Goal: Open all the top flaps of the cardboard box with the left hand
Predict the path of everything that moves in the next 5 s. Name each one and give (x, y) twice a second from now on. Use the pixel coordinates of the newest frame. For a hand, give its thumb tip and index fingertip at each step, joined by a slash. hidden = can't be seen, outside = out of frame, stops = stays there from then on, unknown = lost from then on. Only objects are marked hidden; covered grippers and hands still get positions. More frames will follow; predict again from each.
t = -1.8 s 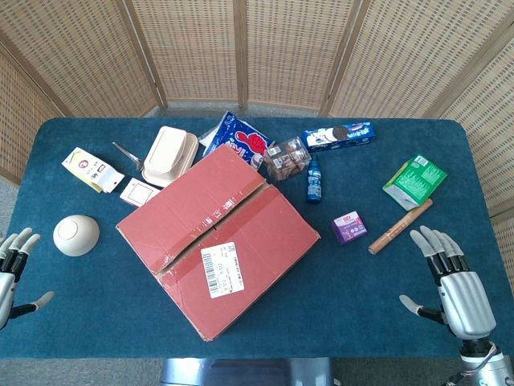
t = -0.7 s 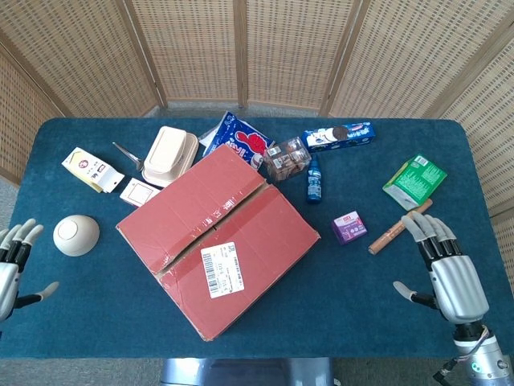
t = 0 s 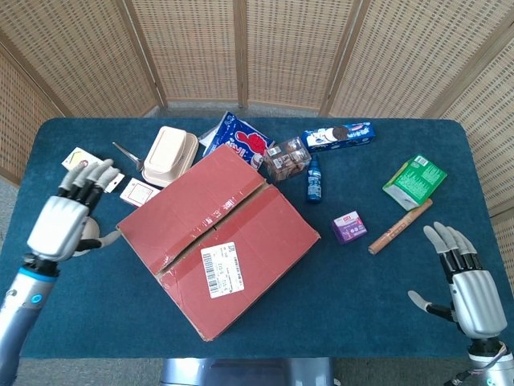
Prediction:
red cardboard box: (218, 240) (218, 240) (218, 240) (219, 240) (220, 240) (221, 242) (229, 252) stops
left robot hand: (120, 232)/(118, 170) (179, 234)/(193, 175) (196, 242)/(215, 180) (216, 249)/(238, 184) (250, 253)/(272, 186) (286, 261)/(308, 195) (298, 268)/(320, 202) (285, 263)/(311, 205) (256, 247)/(288, 198) (232, 231)/(266, 184) (200, 213)/(234, 163)

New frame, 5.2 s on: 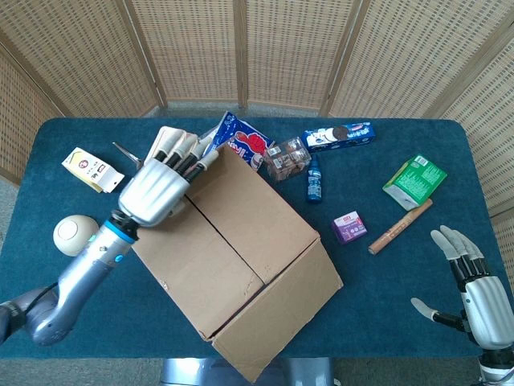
red cardboard box: (227, 253) (222, 243) (216, 240) (218, 244) (218, 244) (218, 244) (218, 244) (218, 244) (220, 242) stops
left robot hand: (185, 204)/(218, 153) (131, 188)/(154, 129) (98, 186)/(112, 126) (125, 201)/(140, 142) (188, 216)/(208, 162) (207, 215)/(230, 166) (214, 209)/(240, 154) (226, 184)/(251, 124) (253, 150)/(278, 88) (275, 150)/(302, 95) (259, 166)/(281, 117)
right robot hand: (412, 299)/(432, 232) (409, 302)/(427, 234) (405, 303)/(421, 235) (402, 304)/(418, 236) (405, 303)/(421, 236) (407, 302)/(425, 234) (408, 303)/(426, 234) (410, 302)/(430, 232) (414, 296)/(434, 228) (420, 293)/(442, 224) (418, 294)/(439, 225)

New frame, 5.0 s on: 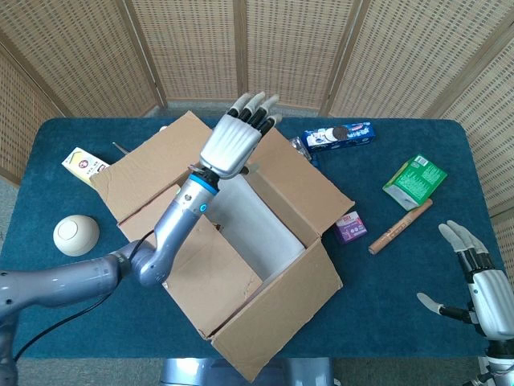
left robot hand: (259, 166)/(281, 117) (234, 191)/(238, 165) (262, 202)/(241, 175) (264, 208)/(244, 183) (265, 217)/(245, 191) (259, 220)/(238, 195) (254, 220)/(231, 196) (252, 222)/(228, 191) (246, 228)/(224, 191) (237, 233)/(213, 204) (229, 236)/(203, 216)

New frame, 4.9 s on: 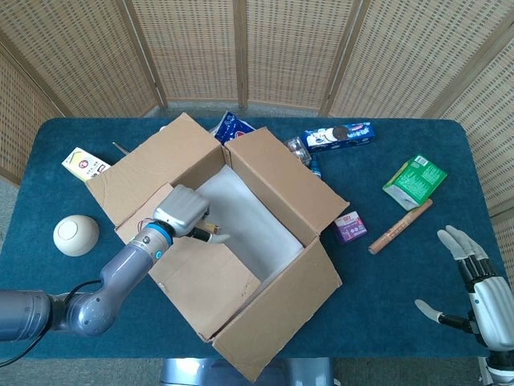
red cardboard box: (220, 241) (220, 241) (220, 241) (220, 241) (219, 242) (217, 244) (213, 248) stops
left robot hand: (230, 236)/(205, 216) (226, 232)/(198, 217) (219, 235)/(186, 221) (206, 251)/(173, 229) (188, 264)/(153, 245) (170, 268)/(134, 252) (149, 269)/(114, 257) (125, 256)/(103, 243) (76, 240)/(70, 192) (34, 252)/(26, 191) (16, 271)/(0, 216)
right robot hand: (415, 301)/(438, 232) (414, 302)/(436, 232) (410, 302)/(431, 233) (409, 303)/(428, 234) (407, 303)/(426, 235) (407, 303)/(425, 235) (406, 304)/(424, 235) (405, 305)/(422, 236) stops

